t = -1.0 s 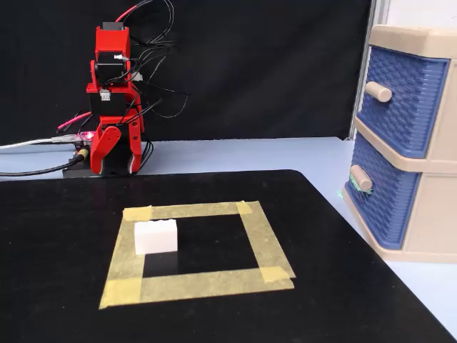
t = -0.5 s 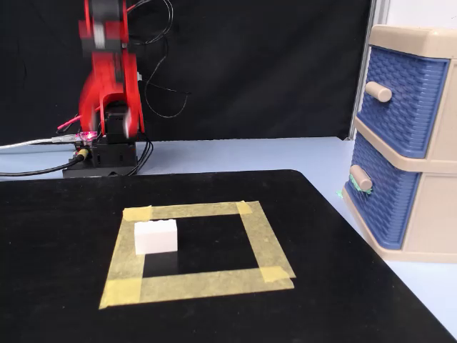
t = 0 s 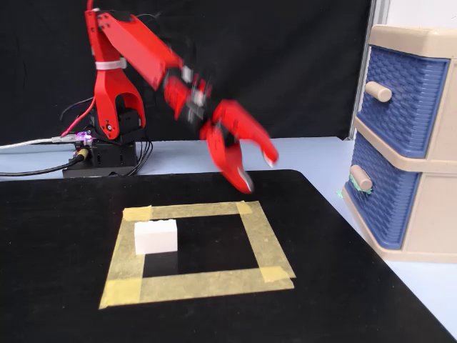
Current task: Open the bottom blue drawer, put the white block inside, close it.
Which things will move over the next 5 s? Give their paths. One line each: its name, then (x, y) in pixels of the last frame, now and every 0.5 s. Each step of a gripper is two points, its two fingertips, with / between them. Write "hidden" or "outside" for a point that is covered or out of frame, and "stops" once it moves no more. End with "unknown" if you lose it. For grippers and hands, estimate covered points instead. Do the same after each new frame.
white block: (156, 237) (156, 237) (156, 237) (156, 237) (156, 237) (156, 237) (156, 237) (155, 236) (154, 216) (154, 191) (289, 85)
blue drawer with green-marked handle: (437, 190) (437, 190) (437, 190) (360, 184) (341, 182) stops
red robot gripper: (249, 191)/(273, 165) (334, 200)/(344, 162) (359, 195)/(364, 164) (282, 187)/(291, 165) (204, 137)/(232, 124) (157, 130)/(184, 126) (148, 192)/(154, 184) (146, 236)/(148, 223) (144, 227)/(148, 214) (141, 206)/(148, 193) (275, 104)/(301, 80)

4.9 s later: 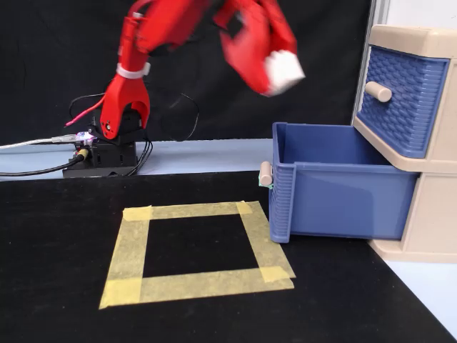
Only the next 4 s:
white block: (282, 72) (319, 136) hidden hidden hidden hidden hidden hidden hidden
blue drawer with green-marked handle: (341, 182) (341, 182) (341, 182) (360, 184) (437, 190) stops
red robot gripper: (268, 93)/(292, 66) (305, 151)/(335, 137) (245, 89)/(285, 74) (232, 151)/(272, 149) (308, 171)/(346, 155) (187, 113)/(231, 105) (103, 153)/(142, 152) (102, 167)/(137, 167) (102, 169)/(136, 167)

